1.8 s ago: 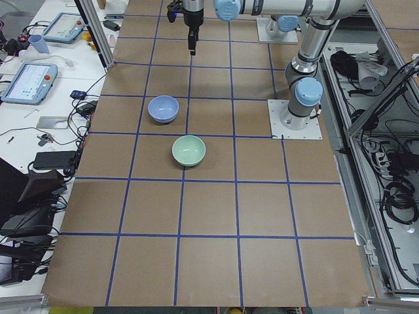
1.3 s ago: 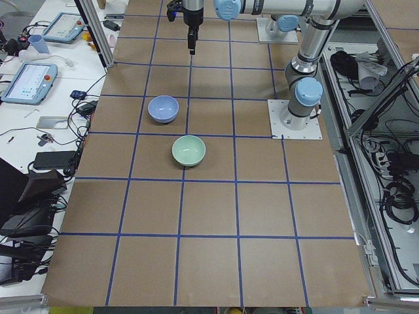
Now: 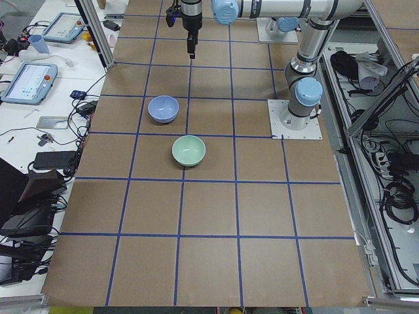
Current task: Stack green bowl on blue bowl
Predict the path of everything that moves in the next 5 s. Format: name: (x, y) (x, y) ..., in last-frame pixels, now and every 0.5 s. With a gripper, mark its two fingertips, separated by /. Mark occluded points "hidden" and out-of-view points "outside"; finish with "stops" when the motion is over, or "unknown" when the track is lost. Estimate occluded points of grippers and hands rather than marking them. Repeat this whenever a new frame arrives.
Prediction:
robot's left gripper: (193, 59)/(195, 46) (191, 76)/(193, 61) (197, 111)/(196, 94) (197, 135)/(195, 118) (189, 157)/(188, 139) (186, 171)/(186, 153) (191, 172)/(192, 154) (192, 172)/(193, 155) (191, 173)/(192, 156) (193, 172)/(194, 161) (192, 168)/(193, 165)

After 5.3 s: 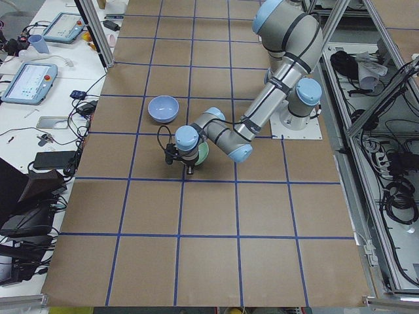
green bowl: (192, 151) (189, 147) (187, 143) (183, 137) (172, 122) (162, 107) (159, 99) (160, 99) (162, 103) (163, 107) (163, 107)
robot's left gripper: (192, 167)/(192, 165) (192, 167)/(192, 165) (189, 164)/(189, 162) (181, 154)/(182, 152) (168, 135)/(168, 133) (159, 121)/(159, 119) (160, 113)/(160, 112) (162, 116)/(162, 114) (163, 117)/(163, 114) (162, 118)/(162, 104) (163, 95)/(163, 79)

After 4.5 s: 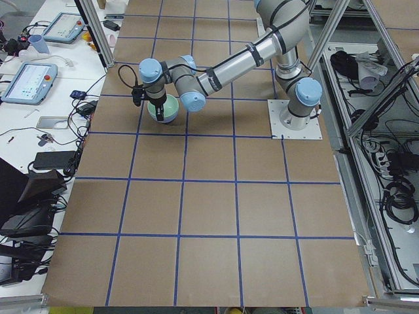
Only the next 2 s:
robot's left gripper: (162, 119)/(162, 105) (163, 97)/(163, 80) (169, 66)/(171, 53) (185, 49)/(187, 36) (190, 49)/(192, 36)

